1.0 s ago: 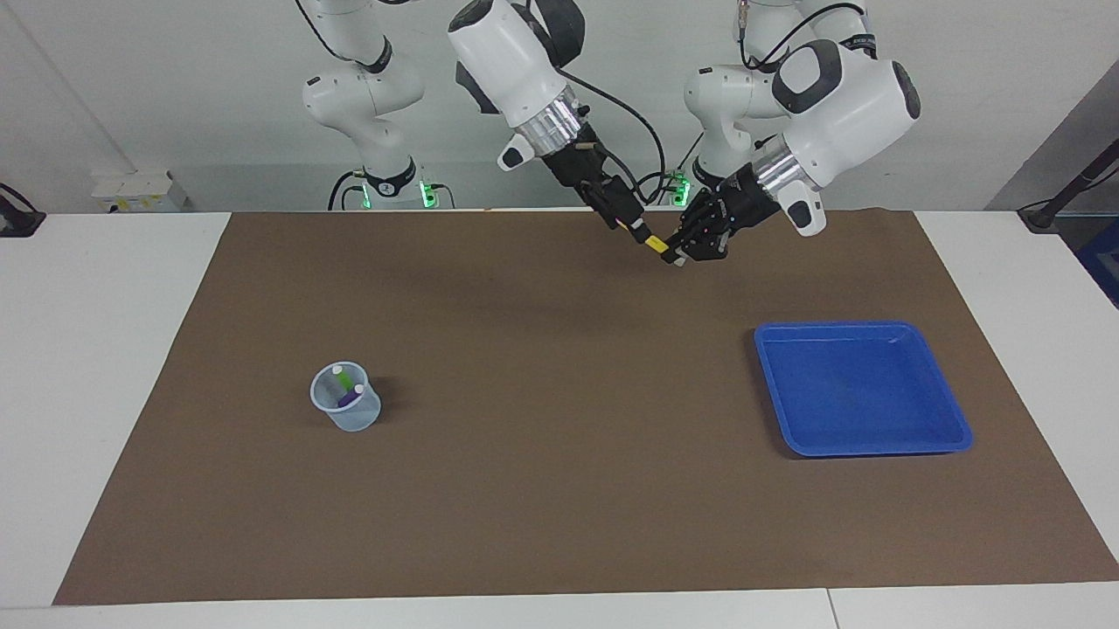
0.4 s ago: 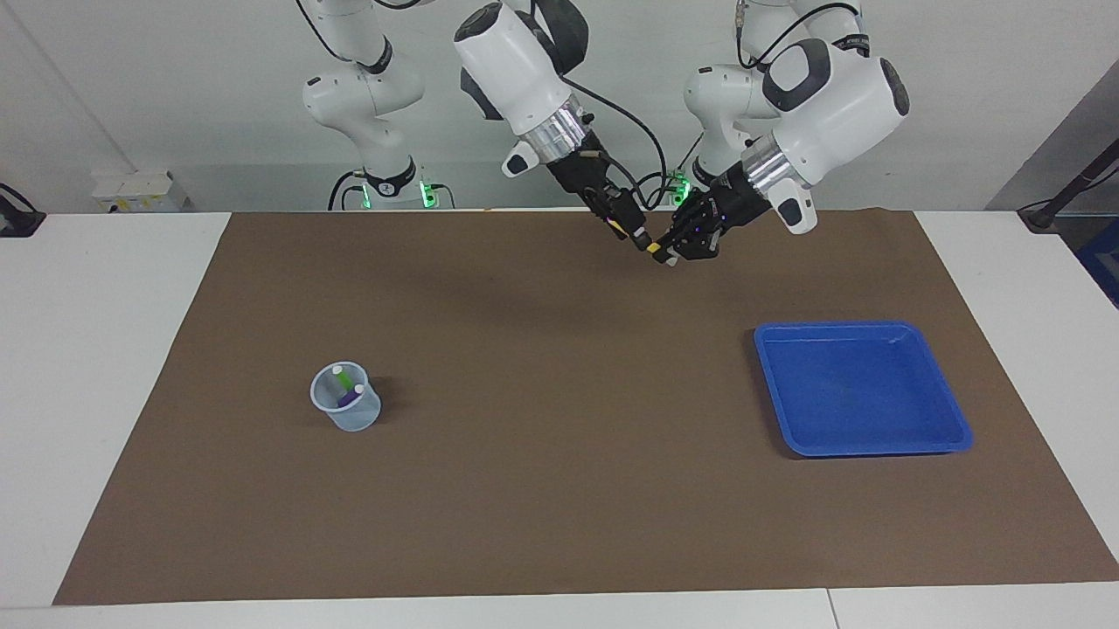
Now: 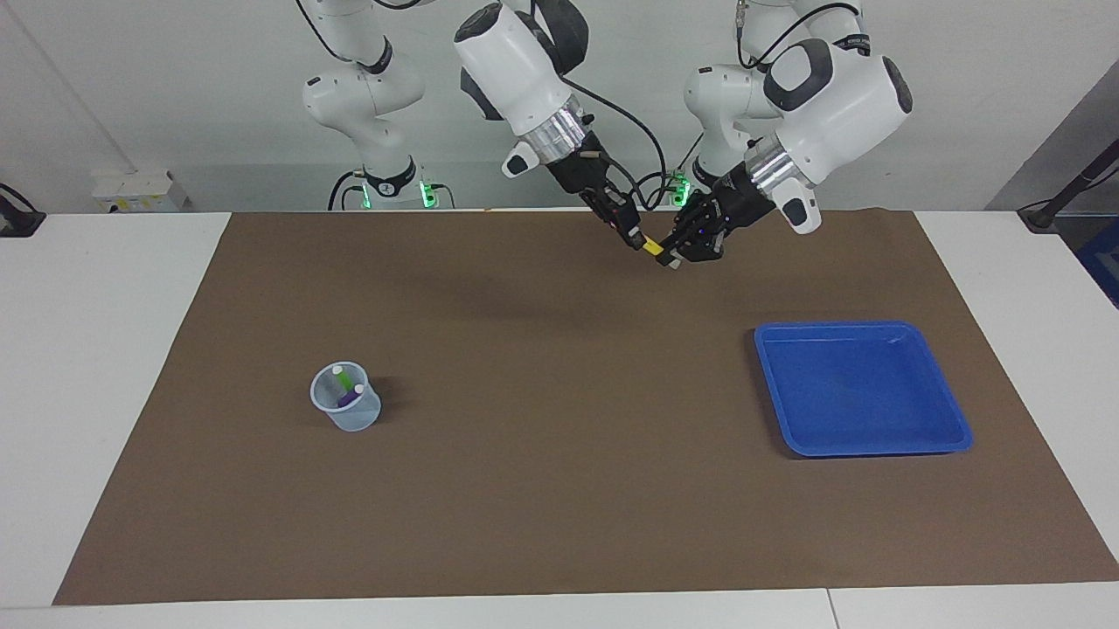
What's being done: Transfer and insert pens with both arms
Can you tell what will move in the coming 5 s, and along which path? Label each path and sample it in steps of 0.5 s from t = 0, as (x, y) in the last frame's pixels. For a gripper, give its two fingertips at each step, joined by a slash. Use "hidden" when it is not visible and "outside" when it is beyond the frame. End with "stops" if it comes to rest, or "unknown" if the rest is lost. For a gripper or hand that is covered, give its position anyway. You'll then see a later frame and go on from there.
yellow pen: (656, 250) (652, 251) (626, 260) (533, 284) (407, 323) (306, 354) (315, 386) (316, 388) (321, 388) (329, 389) (330, 388)
robot's left gripper: (661, 262)/(660, 255) (658, 264)/(656, 251) (663, 268)/(660, 230) (723, 257)/(752, 233) (773, 245)/(828, 239) (801, 233)/(864, 237) (798, 212)/(861, 215) (801, 212)/(864, 214) (801, 212)/(864, 214) (809, 204)/(873, 208) (813, 215)/(877, 220)
robot's right gripper: (636, 243)/(641, 246) (634, 245)/(639, 248) (612, 256)/(619, 257) (523, 285)/(533, 285) (407, 325)/(418, 322) (291, 359)/(303, 354) (305, 387)/(316, 382) (308, 389)/(319, 384) (298, 391)/(328, 379) (281, 391)/(339, 368) (273, 359)/(335, 338)

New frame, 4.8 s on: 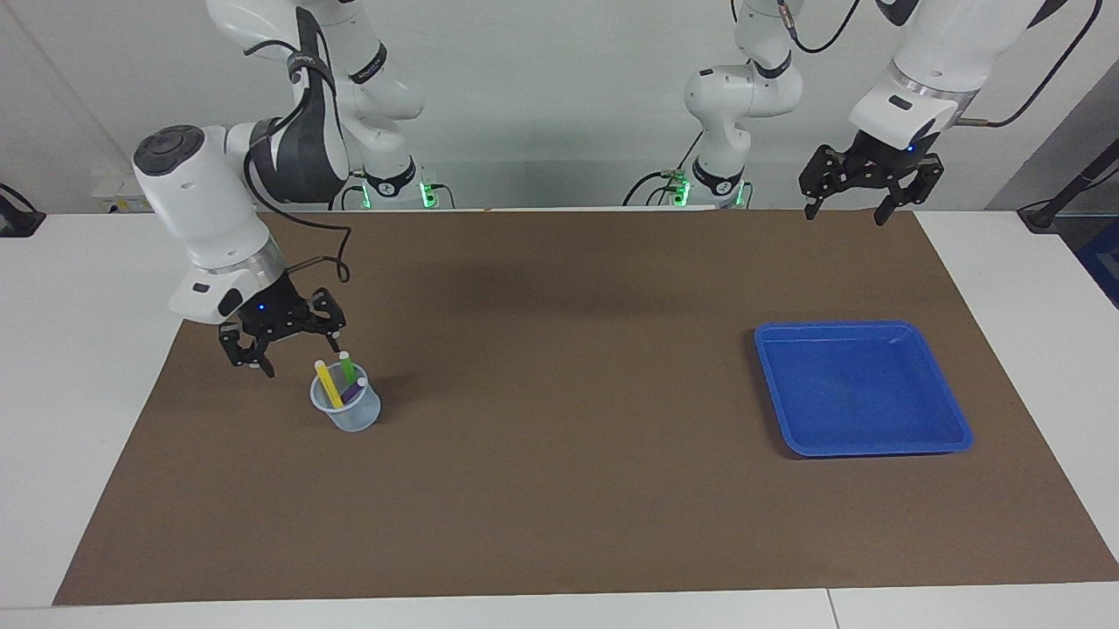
robot's right gripper: (275, 373)/(335, 350) (284, 328)/(347, 309) (299, 269)/(365, 253) (277, 240)/(346, 226) stops

